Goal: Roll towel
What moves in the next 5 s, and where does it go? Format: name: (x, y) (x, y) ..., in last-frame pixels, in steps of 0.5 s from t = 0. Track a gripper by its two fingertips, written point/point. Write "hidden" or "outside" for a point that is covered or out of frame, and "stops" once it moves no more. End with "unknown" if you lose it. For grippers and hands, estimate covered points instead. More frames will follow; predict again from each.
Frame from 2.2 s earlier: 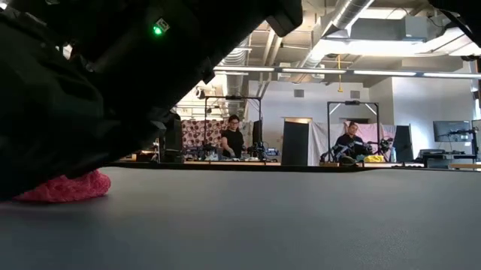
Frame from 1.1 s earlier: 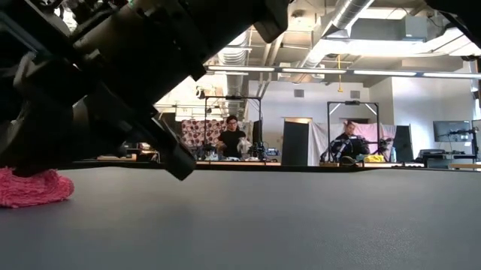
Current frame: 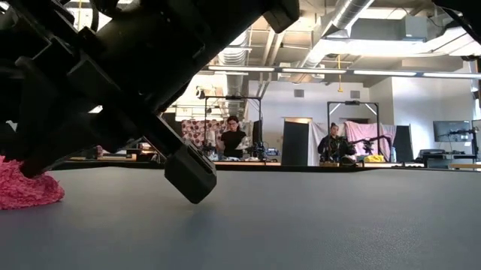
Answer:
pink towel: (23, 184) (23, 184) (23, 183) (23, 182) (23, 182) (23, 182) (22, 183) (22, 183) (27, 165) (33, 143) (39, 121)
left gripper: (11, 166)/(1, 158) (8, 164)/(0, 156) outside outside outside (9, 151)/(0, 146) (9, 158)/(1, 153) (9, 164)/(1, 160) (25, 154)/(17, 151) (46, 141)/(35, 139) (66, 127)/(54, 126)

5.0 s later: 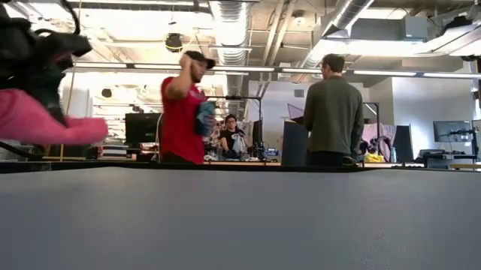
pink towel: (39, 121) (39, 167) stops
left gripper: (66, 127)/(54, 126) (39, 170)/(32, 167) (44, 165)/(24, 155) (68, 117)/(46, 126) (126, 41)/(123, 66) (157, 16)/(159, 30) (135, 23)/(136, 31) (118, 30)/(118, 33) (119, 35)/(119, 39) (127, 58)/(126, 61) (132, 72)/(131, 76)
right gripper: outside outside outside outside outside (219, 35)/(217, 31) (272, 57)/(270, 53) (322, 74)/(322, 70) (363, 72)/(362, 68) (371, 72)/(370, 68) (373, 77)/(373, 74)

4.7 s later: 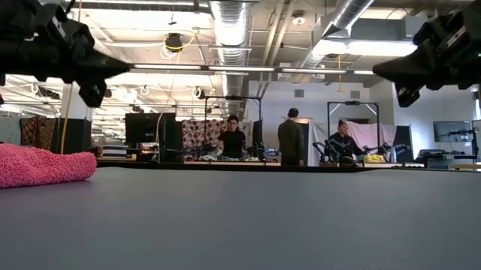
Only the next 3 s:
left gripper: (130, 67)/(129, 70) (133, 76)/(132, 80) (135, 84)/(134, 88) stops
right gripper: (374, 72)/(373, 68) (373, 81)/(372, 77) (373, 88)/(372, 84) stops

